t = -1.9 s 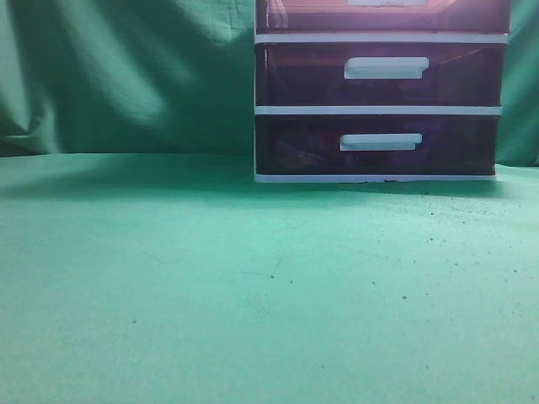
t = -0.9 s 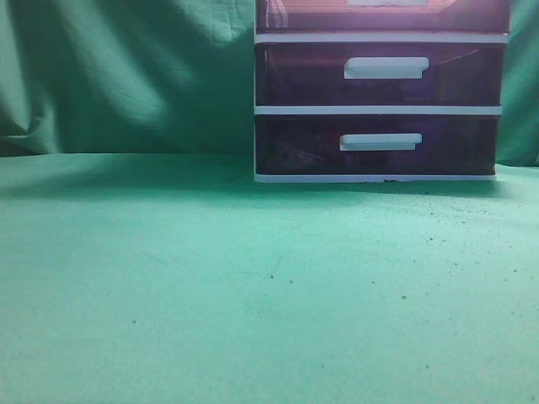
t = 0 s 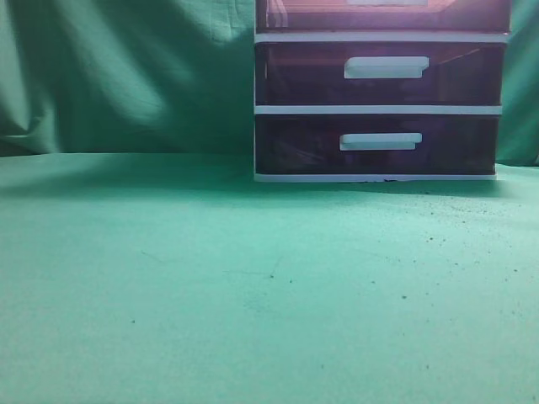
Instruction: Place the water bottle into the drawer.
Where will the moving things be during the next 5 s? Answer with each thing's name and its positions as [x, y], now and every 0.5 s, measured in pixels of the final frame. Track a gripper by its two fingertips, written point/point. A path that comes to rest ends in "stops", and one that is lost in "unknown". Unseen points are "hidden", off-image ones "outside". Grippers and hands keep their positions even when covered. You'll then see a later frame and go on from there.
right gripper: outside outside outside outside outside outside outside outside [390, 7]/[426, 42] [418, 4]/[449, 33] [486, 5]/[502, 13]

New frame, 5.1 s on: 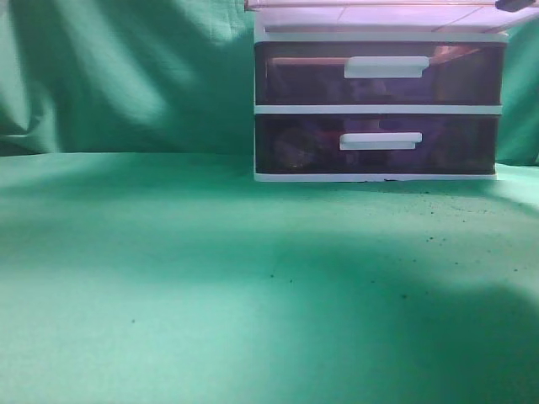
clear water bottle: hidden hidden hidden [280, 5] [284, 8] [285, 8] [367, 8] [381, 9] [366, 11] [360, 14] [358, 16]
right gripper: [497, 5]/[510, 10] [499, 5]/[512, 10] [499, 7]/[514, 12] [499, 8]/[515, 14] [503, 14]/[517, 20] [503, 16]/[518, 22] [498, 14]/[514, 20] [494, 15]/[509, 22] [442, 21]/[459, 28] [409, 7]/[440, 33] [380, 10]/[422, 35]

